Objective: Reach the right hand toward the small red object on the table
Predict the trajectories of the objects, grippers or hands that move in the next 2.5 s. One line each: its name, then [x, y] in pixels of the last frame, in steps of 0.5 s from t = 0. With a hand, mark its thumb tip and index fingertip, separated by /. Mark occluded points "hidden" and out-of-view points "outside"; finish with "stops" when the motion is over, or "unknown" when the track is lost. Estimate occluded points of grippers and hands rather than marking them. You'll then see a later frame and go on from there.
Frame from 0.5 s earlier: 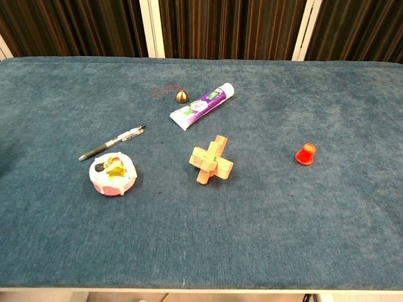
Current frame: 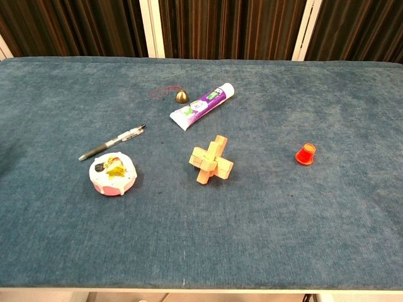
small red plastic cup: [305, 154] [305, 154] [305, 154] [305, 154] [305, 154] [301, 145]
right robot hand: outside [402, 129]/[387, 102] [356, 145]/[342, 124] [328, 156]/[317, 139] [313, 159]/[305, 147] [304, 150]/[298, 139]

